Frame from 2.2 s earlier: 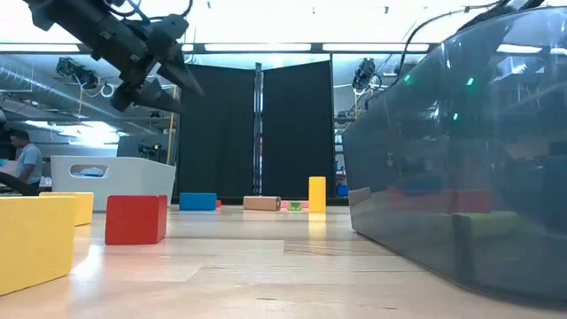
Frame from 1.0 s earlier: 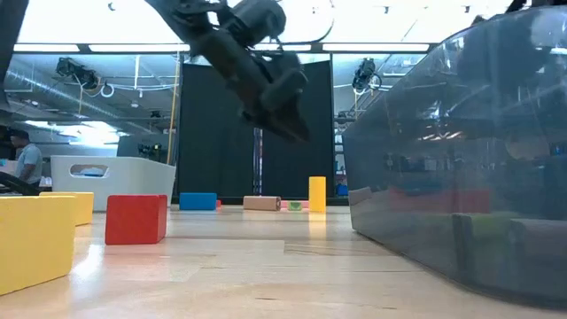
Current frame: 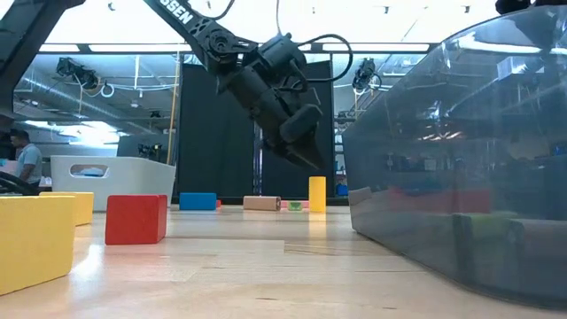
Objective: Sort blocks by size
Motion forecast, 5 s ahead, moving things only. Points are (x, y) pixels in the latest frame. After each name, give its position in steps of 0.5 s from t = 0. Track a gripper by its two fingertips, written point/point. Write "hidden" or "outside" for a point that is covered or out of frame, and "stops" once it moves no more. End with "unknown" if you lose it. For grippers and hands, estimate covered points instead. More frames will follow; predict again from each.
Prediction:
yellow cylinder: (317, 194) (317, 194) (317, 194) (322, 167) (342, 108) (417, 18) (479, 72) (496, 197) (516, 218) stops
robot's left gripper: (310, 171)/(323, 169) (317, 186)/(332, 186) (323, 195)/(336, 195) (325, 199)/(332, 199) (353, 107)/(359, 101) outside (515, 80)/(549, 43) (458, 25)/outside outside outside outside
robot's right gripper: outside outside outside outside outside outside outside (386, 48)/(396, 67) (378, 166)/(392, 168) (369, 202)/(384, 203) (358, 212)/(368, 211)

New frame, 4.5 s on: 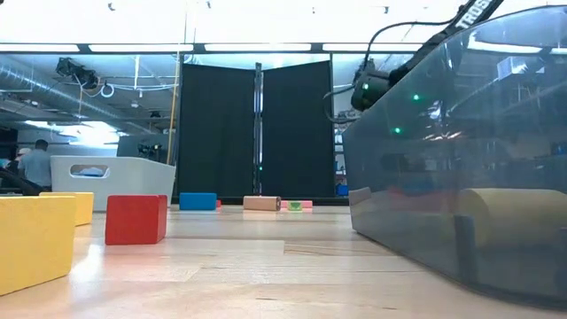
green block: hidden hidden hidden (193, 119) (135, 138) hidden hidden hidden hidden hidden hidden
robot's left gripper: outside outside outside outside outside outside (146, 37)/outside (12, 134)/outside outside outside (116, 147)/(100, 149)
robot's right gripper: (369, 202)/(384, 203) (358, 212)/(368, 211) (283, 130)/(291, 136) (173, 100)/(183, 108) (114, 127)/(126, 135) (138, 72)/(163, 84) (272, 39)/(281, 48) (338, 7)/(345, 18) outside/(352, 2) outside outside

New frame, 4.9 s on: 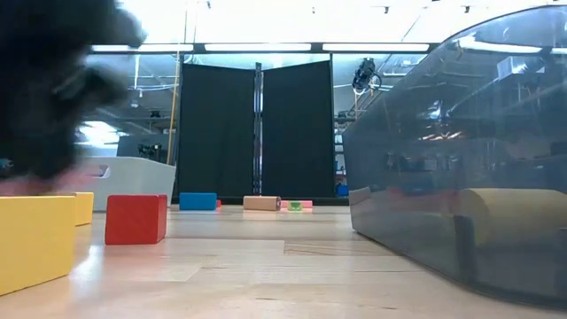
long pink block: (40, 182) (264, 116) (442, 76) (439, 135) (436, 194) stops
small orange-yellow block: hidden hidden hidden hidden hidden hidden hidden (470, 76) (294, 68) (182, 91) hidden
robot's left gripper: (59, 190)/(35, 196) (344, 33)/(347, 20) (470, 84)/(482, 69) (449, 53)/outside (382, 9)/outside outside outside outside outside outside outside
robot's right gripper: outside outside outside outside outside outside outside outside (248, 59)/(256, 66) (170, 81)/(180, 89) (119, 118)/(137, 126)

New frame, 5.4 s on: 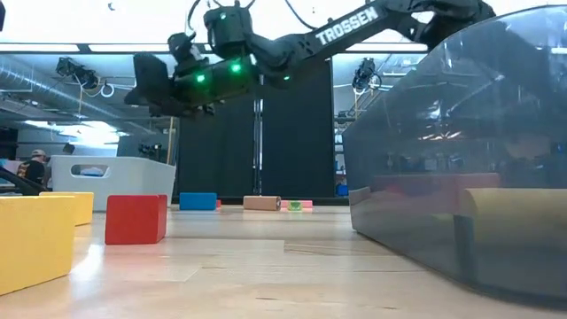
small yellow block: (66, 209) (66, 209) (66, 209) (95, 182) (131, 148) (159, 121) hidden hidden hidden hidden hidden
robot's left gripper: outside (140, 11)/outside (84, 142)/(49, 136) (85, 198)/(48, 220) (89, 211)/(77, 220) (151, 118)/(158, 121) (117, 164)/(129, 166) (153, 136)/(179, 127) (191, 66)/(192, 29) (140, 93)/(104, 34) (45, 179)/outside
robot's right gripper: (124, 89)/(149, 100) (248, 62)/(258, 71) outside/(345, 13) outside outside (370, 41)/(372, 54) (391, 110)/(409, 114) (395, 173)/(420, 173) (399, 212)/(419, 211) (404, 210)/(413, 209) (375, 128)/(379, 134)

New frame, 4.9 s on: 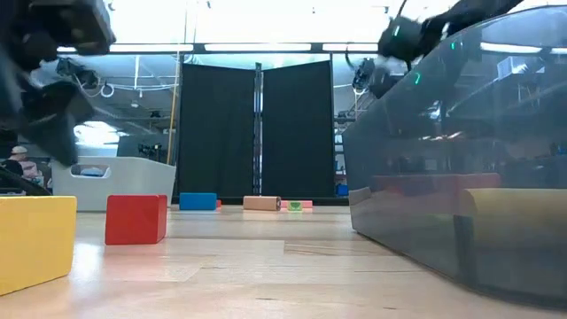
small red block: hidden hidden hidden hidden hidden (124, 110) (139, 153) hidden hidden hidden hidden
natural wooden block: (262, 203) (262, 203) (262, 203) (262, 203) (262, 203) (262, 203) (262, 203) (262, 203) (262, 203) (261, 203) (270, 134)
robot's left gripper: (71, 163)/(10, 117) outside outside outside outside (121, 113)/(129, 116) (134, 139)/(145, 141) (128, 134)/(154, 133) (150, 91)/(169, 69) (160, 89)/(175, 63) (172, 110)/(191, 90)
robot's right gripper: (377, 152)/(383, 155) outside/(467, 32) (483, 40)/(439, 102) outside/(393, 49) outside/(378, 12) (363, 17)/(361, 48) (333, 70)/(343, 86) (266, 134)/(282, 139) (256, 186)/(272, 186) (259, 206)/(268, 205) (267, 154)/(270, 154)

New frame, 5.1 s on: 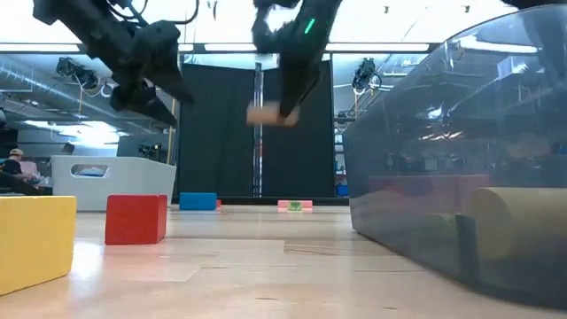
natural wooden block: (272, 115) (444, 25) hidden hidden hidden hidden hidden hidden hidden hidden hidden
red cube: (136, 220) (136, 220) (136, 220) (136, 220) (136, 213) (122, 149) (114, 111) hidden hidden hidden hidden
robot's left gripper: (175, 123)/(192, 105) (199, 155)/(191, 133) (172, 156)/(116, 118) (162, 231)/(112, 228) (139, 232)/(121, 239) (141, 98)/(143, 99) (93, 145)/(102, 148) (163, 123)/(170, 106) (185, 107)/(179, 84) (178, 101)/(168, 73) (183, 97)/(174, 68)
robot's right gripper: (280, 117)/(282, 118) (497, 17)/(482, 31) (512, 9)/(446, 76) (480, 2)/(425, 65) (458, 20)/(418, 66) (428, 41)/(400, 75) (405, 32)/(394, 55) outside outside outside outside

